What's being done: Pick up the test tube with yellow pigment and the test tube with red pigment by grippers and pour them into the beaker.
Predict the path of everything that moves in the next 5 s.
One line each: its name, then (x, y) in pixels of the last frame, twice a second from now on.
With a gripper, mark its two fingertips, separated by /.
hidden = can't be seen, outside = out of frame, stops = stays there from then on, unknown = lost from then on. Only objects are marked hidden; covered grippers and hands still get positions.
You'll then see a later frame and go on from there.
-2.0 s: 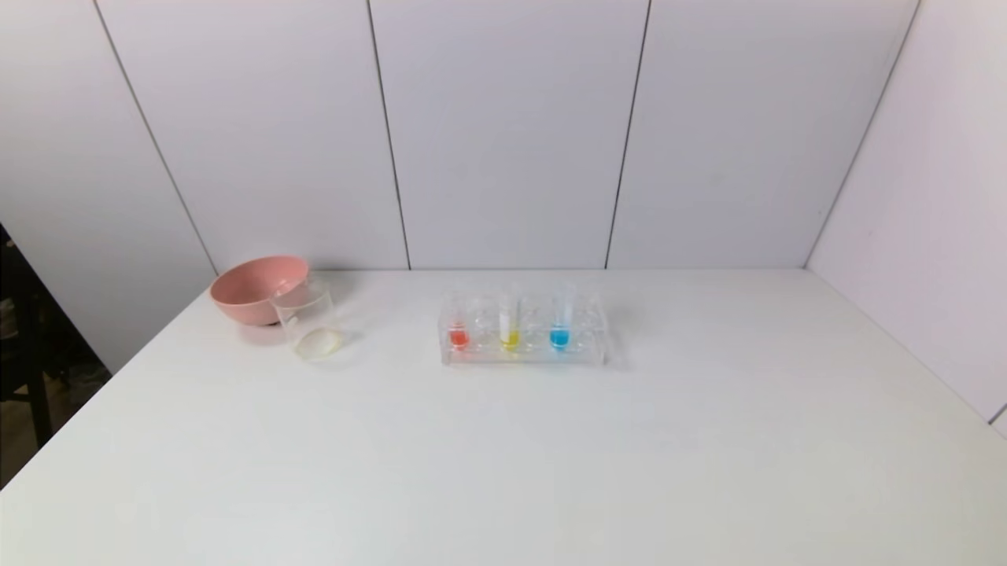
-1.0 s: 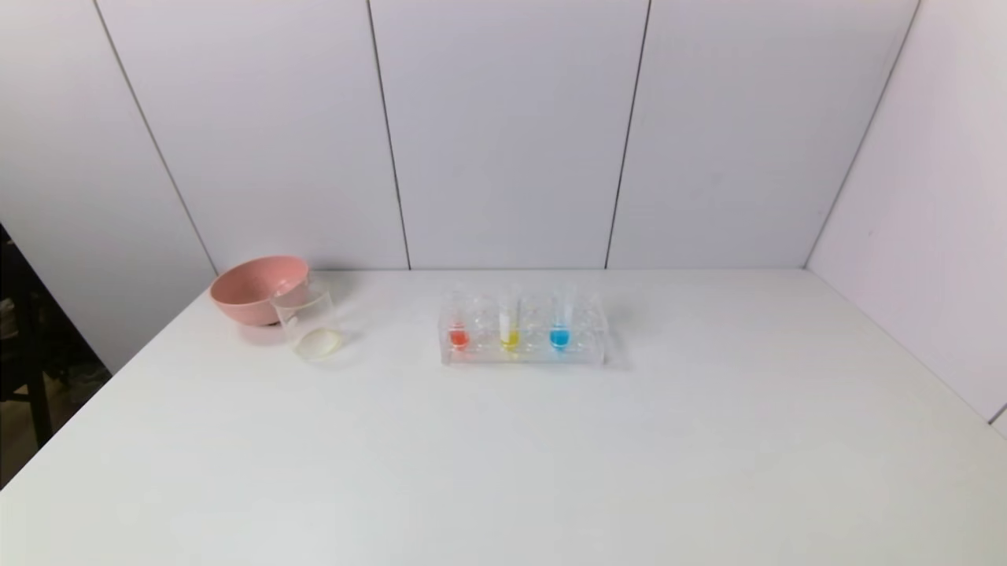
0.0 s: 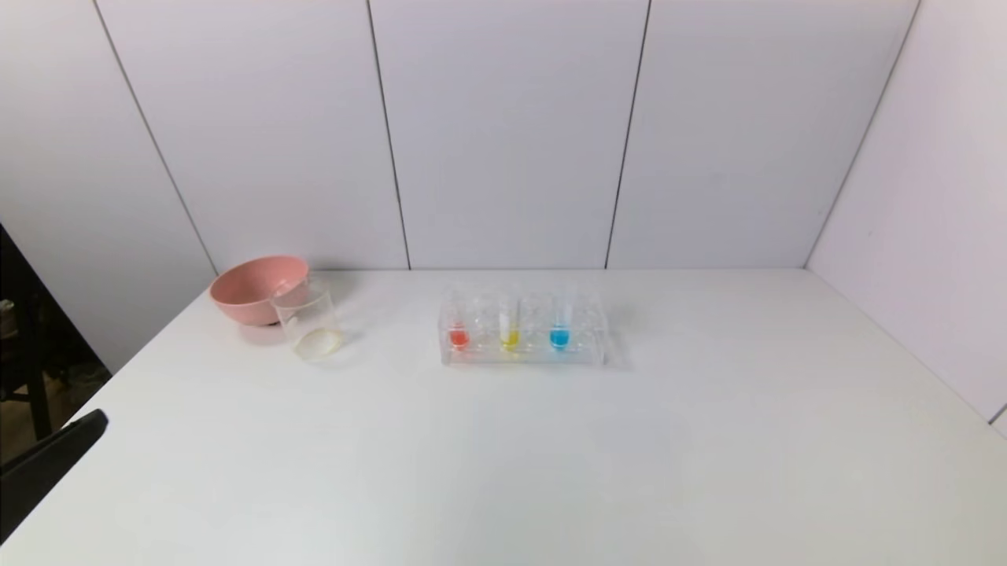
test tube with red pigment: (456, 318) (456, 318) (456, 318) (456, 318) hidden hidden hidden hidden hidden hidden (314, 269)
robot's left gripper: outside/(84, 416) (199, 347)/(274, 371) (316, 312)/(401, 316) (371, 295)/(450, 296) (402, 306)/(474, 306) (414, 308)/(482, 307) (421, 304)/(482, 303) (446, 303)/(461, 303) (454, 262)/(469, 263) (438, 245)/(455, 246) (293, 244)/(310, 246)

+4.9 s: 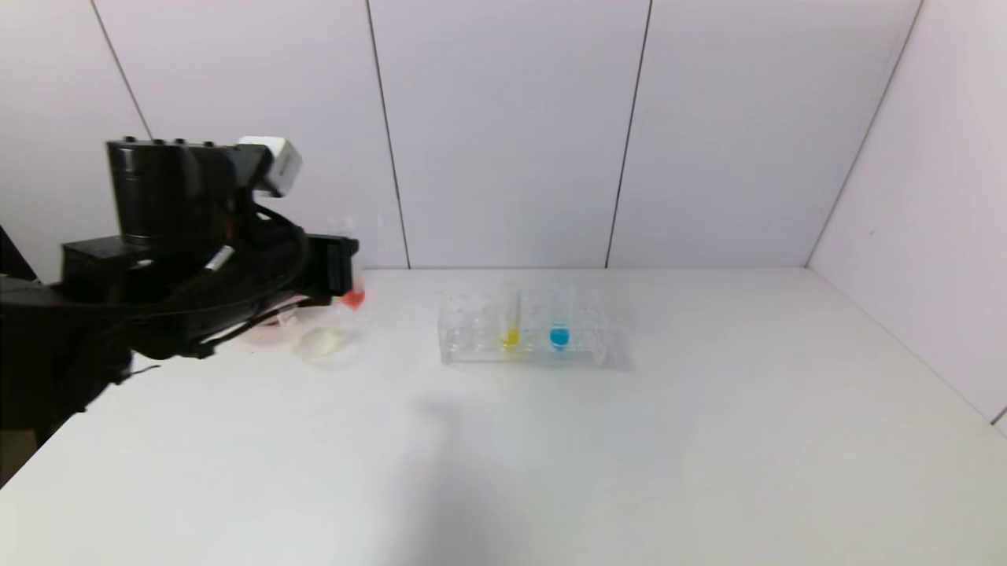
test tube with red pigment: (348, 264) (219, 282) (215, 299) (217, 306) (220, 294) (229, 278) (227, 272) (230, 270) (234, 270) (239, 272) (243, 270)
robot's left gripper: (344, 241)/(361, 243) (191, 257)/(205, 259) (201, 276)/(215, 282) (210, 283)/(221, 292) (226, 268)/(236, 278) (236, 254)/(244, 266) (241, 251)/(246, 264) (244, 254)/(247, 268) (254, 257)/(256, 271) stops

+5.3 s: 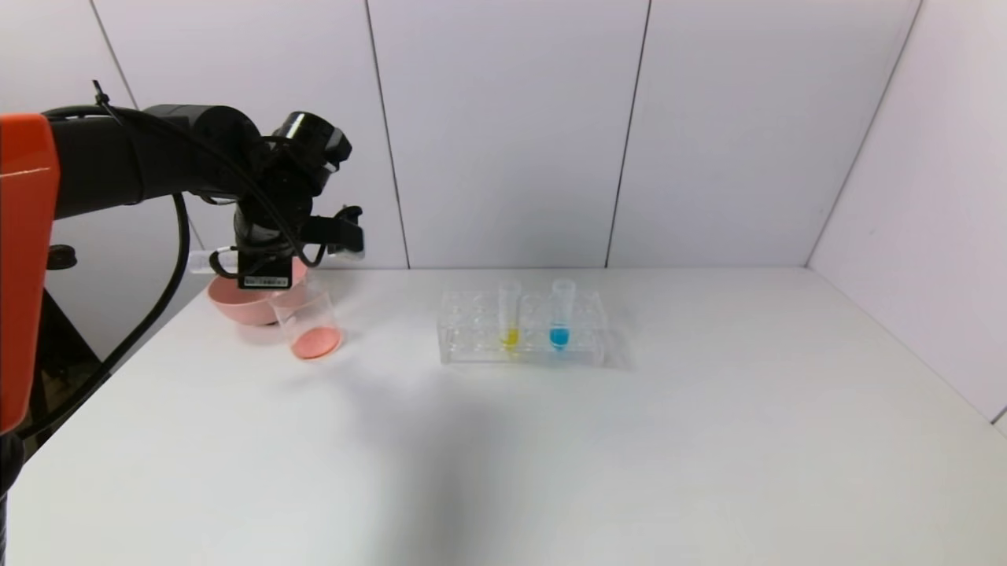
test tube with red pigment: (247, 264) (256, 276) (265, 270) (253, 262) (238, 255) (249, 264) (266, 276) (278, 285) stops
robot's left gripper: (256, 251)/(256, 266) (269, 249)/(277, 262) (255, 243)/(271, 249) (216, 211)/(235, 211) (203, 223)/(220, 220) (236, 229)/(251, 226) (253, 238)/(267, 235) (238, 239)/(279, 231) (212, 233)/(281, 220) (271, 258)/(347, 256) (396, 361)/(478, 386)

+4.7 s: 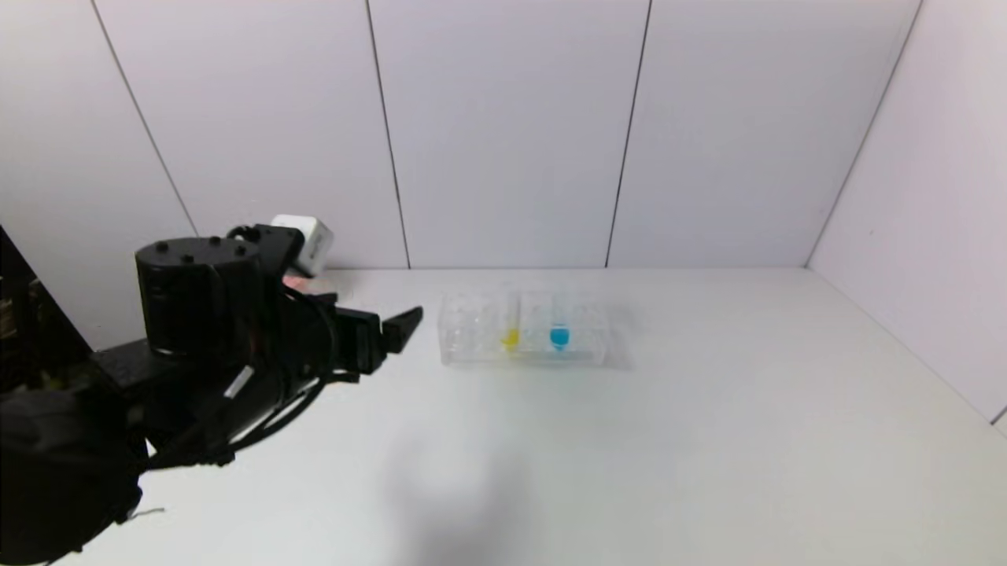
robot's left gripper: (339, 304)/(417, 316) (425, 365)/(508, 386) (463, 310)/(541, 320) (481, 303)/(553, 310) (477, 285)/(545, 290) (479, 289)/(546, 293) (479, 289)/(546, 293) (480, 290)/(543, 293) (503, 291)/(520, 292) (505, 284)/(520, 285) (500, 235)/(517, 237)

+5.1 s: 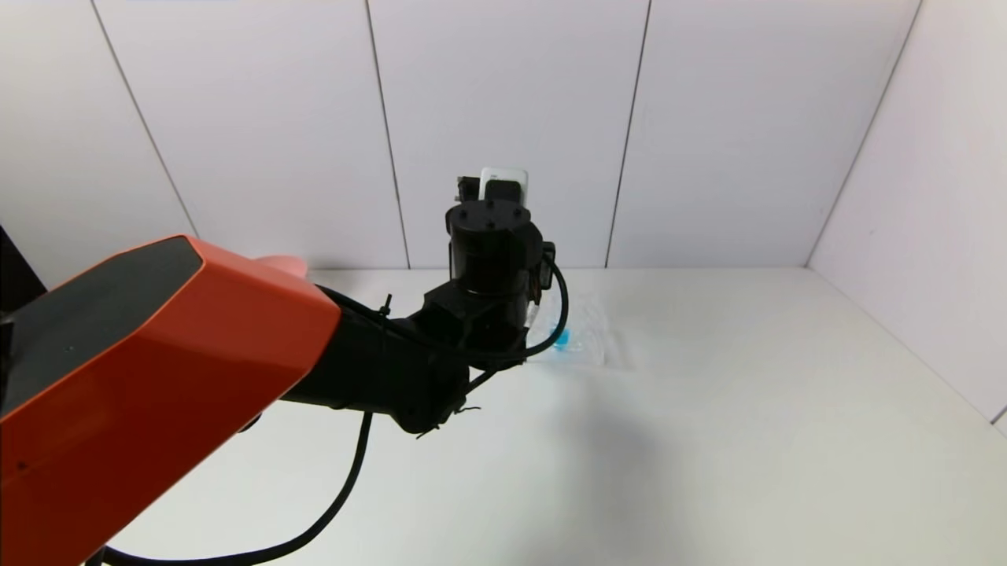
test tube with yellow pigment: hidden (468, 261) (330, 266) (283, 276) (235, 287) (214, 298) (220, 288) (217, 279) (216, 277) (212, 279) (205, 280)
robot's left gripper: (498, 228)/(514, 229) (462, 227)/(479, 230) (314, 231)/(330, 233) (209, 263)/(221, 267) (210, 254)/(221, 261) (226, 265)/(236, 274) (240, 257)/(249, 267) (244, 252)/(251, 264) (245, 255)/(249, 269) (245, 263)/(248, 277) (238, 265)/(240, 279)

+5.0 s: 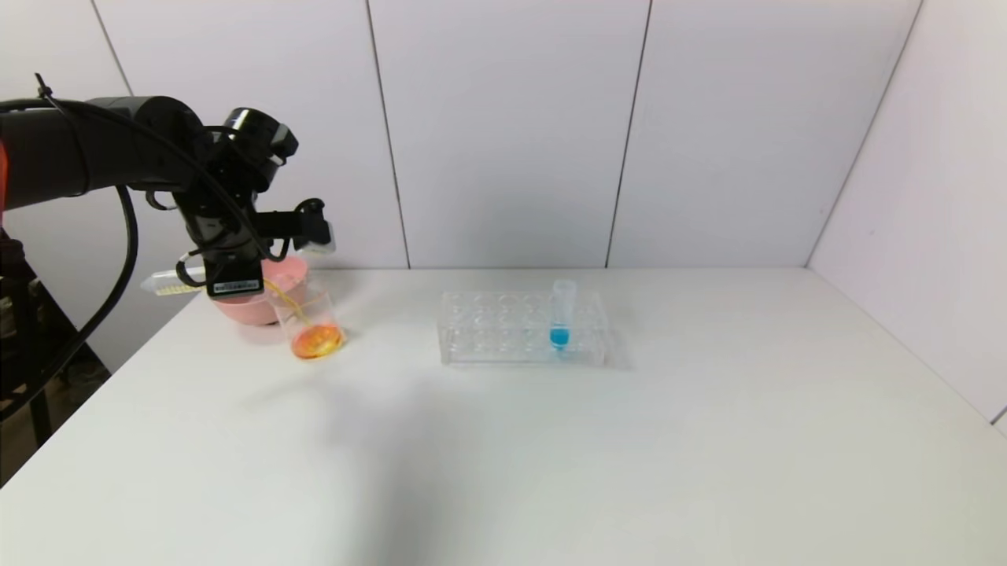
test tube with yellow pigment: (205, 280) (218, 277) (227, 275) (232, 259) (248, 227) (254, 234) (247, 248) (251, 258) (256, 269) (258, 285) (258, 288)
robot's left gripper: (238, 265)/(240, 279) (249, 266)/(250, 281) (254, 265)/(255, 280) (263, 240)/(269, 254) (257, 191)/(272, 198) (239, 206)/(257, 205) (213, 213)/(231, 210) (224, 218)/(240, 216) (229, 228)/(247, 225) (204, 221)/(262, 210) (201, 191)/(279, 180)

